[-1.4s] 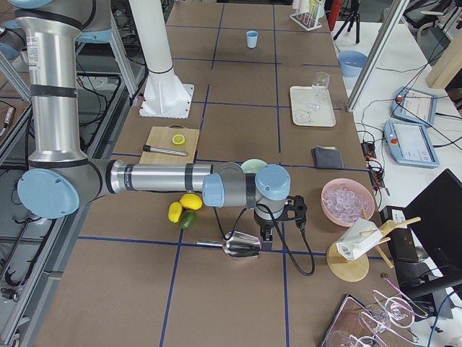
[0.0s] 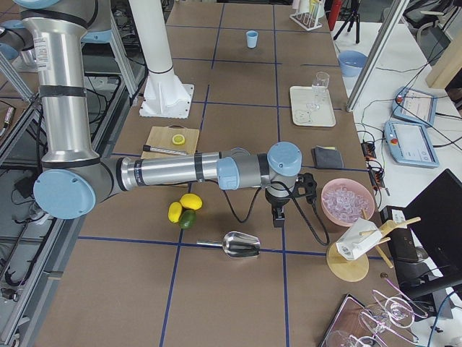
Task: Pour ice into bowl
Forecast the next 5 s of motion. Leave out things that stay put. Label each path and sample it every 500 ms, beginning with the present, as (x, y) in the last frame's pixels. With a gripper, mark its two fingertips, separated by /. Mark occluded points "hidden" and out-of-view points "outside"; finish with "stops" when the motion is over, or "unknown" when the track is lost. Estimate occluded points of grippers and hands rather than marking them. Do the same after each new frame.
pale green bowl: hidden hidden hidden (255, 172) (255, 169) (254, 166) (254, 154) (254, 127) (254, 101) (253, 81) (251, 75)
robot's left gripper: outside outside/(258, 6) (256, 4)/(255, 10) (256, 4)/(254, 11) (255, 7)/(254, 14) (252, 15)/(252, 22) (249, 15)/(248, 22) (244, 20)/(244, 27) (239, 29)/(239, 36) (242, 33)/(243, 40) (245, 33)/(246, 40)
robot's right gripper: (273, 197)/(276, 221) (272, 177)/(272, 199) (263, 171)/(261, 190) (254, 171)/(253, 189) (252, 176)/(250, 191) (251, 184)/(251, 184) (255, 166)/(255, 167) (262, 136)/(261, 137) (256, 109)/(256, 110) (247, 87)/(247, 87) (246, 80)/(245, 81)

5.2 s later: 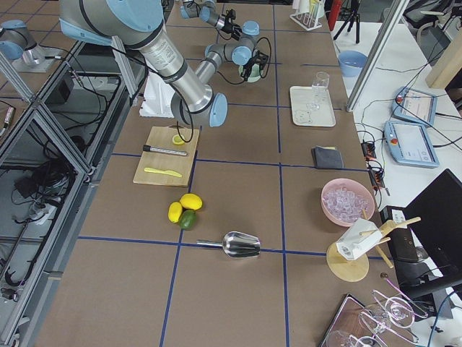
robot's left gripper: (245, 33)/(246, 40) (246, 35)/(246, 43) (247, 38)/(247, 46) (249, 35)/(249, 43) (251, 33)/(252, 41) (253, 34)/(254, 43) (254, 34)/(255, 42) (254, 35)/(256, 43) (257, 36)/(258, 42) (262, 31)/(261, 38) (264, 34)/(262, 42)
robot's right gripper: (246, 80)/(246, 80) (249, 81)/(249, 82) (249, 81)/(249, 82) (252, 77)/(248, 85) (252, 74)/(247, 85) (253, 73)/(248, 84) (256, 80)/(252, 90) (259, 86)/(256, 96) (261, 89)/(257, 99) (256, 100)/(254, 112) (255, 110)/(253, 124)

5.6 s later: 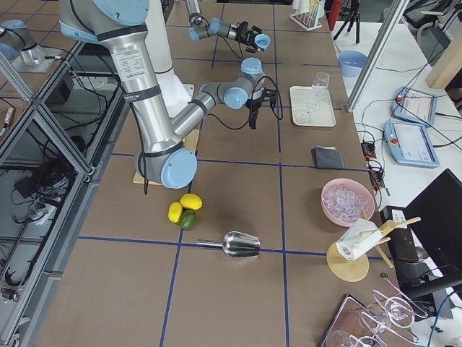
light blue cup: (261, 41) (258, 52) (256, 56) (255, 58) (255, 58) (255, 58) (255, 59) (255, 58) (255, 57) (254, 54) (254, 48)
robot's left gripper: (267, 39)/(264, 49) (264, 49)/(261, 60) (261, 52)/(257, 62) (261, 50)/(257, 59) (261, 51)/(257, 58) (261, 50)/(257, 57) (261, 49)/(257, 56) (261, 49)/(257, 55) (261, 49)/(257, 57) stops

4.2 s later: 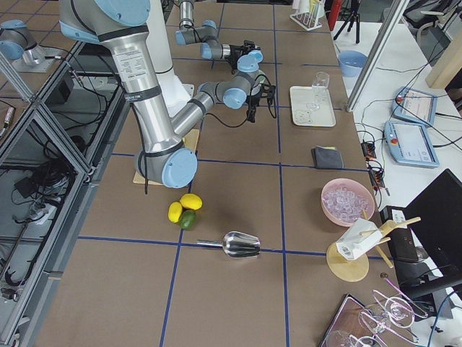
light blue cup: (255, 57) (254, 52) (253, 46) (253, 42) stops
robot's left gripper: (260, 49)/(257, 58) (259, 50)/(257, 62) (258, 46)/(257, 56) (257, 38)/(255, 47) (260, 31)/(258, 38) (259, 35)/(258, 40) (257, 37)/(257, 42) (257, 37)/(257, 42) (255, 34)/(254, 41) (253, 33)/(252, 40) (251, 32)/(250, 38)
robot's right gripper: (257, 107)/(253, 122) (256, 106)/(252, 121) (254, 106)/(250, 120) (252, 102)/(248, 116) (252, 92)/(248, 105) (251, 85)/(246, 98) (249, 79)/(245, 92) (248, 78)/(244, 90) (246, 78)/(242, 90) stops

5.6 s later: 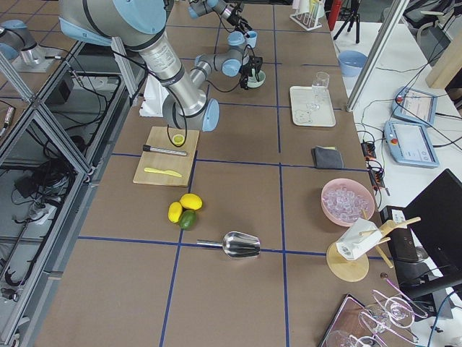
pale green bowl: (253, 78) (253, 78) (254, 77) (255, 75) (256, 79) (257, 86) (258, 93) (260, 121) (261, 153) (258, 168) (254, 182)
robot's left gripper: (251, 30)/(249, 37) (253, 25)/(250, 32) (256, 20)/(253, 27) (259, 18)/(256, 24) (260, 13)/(257, 19) outside/(265, 7) outside outside outside stops
robot's right gripper: (251, 77)/(247, 89) (252, 76)/(248, 88) (253, 77)/(249, 88) (253, 81)/(252, 85) (254, 78)/(254, 78) (254, 78)/(253, 79) (257, 100)/(257, 101) (265, 130)/(265, 130) (263, 163)/(263, 164) (259, 187)/(259, 187) (252, 193)/(252, 199)

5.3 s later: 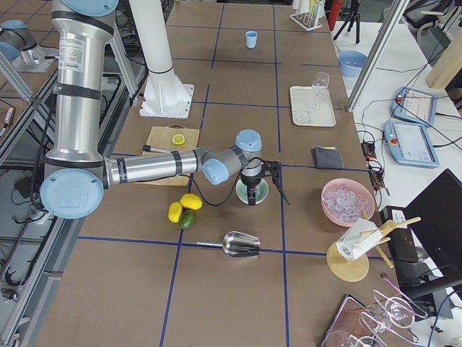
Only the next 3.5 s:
robot's right gripper: (252, 191)/(253, 204) (254, 194)/(257, 214) (252, 206)/(255, 230) (250, 214)/(253, 240) (249, 219)/(252, 245) (251, 218)/(254, 244) (249, 220)/(251, 246) (249, 220)/(251, 246)

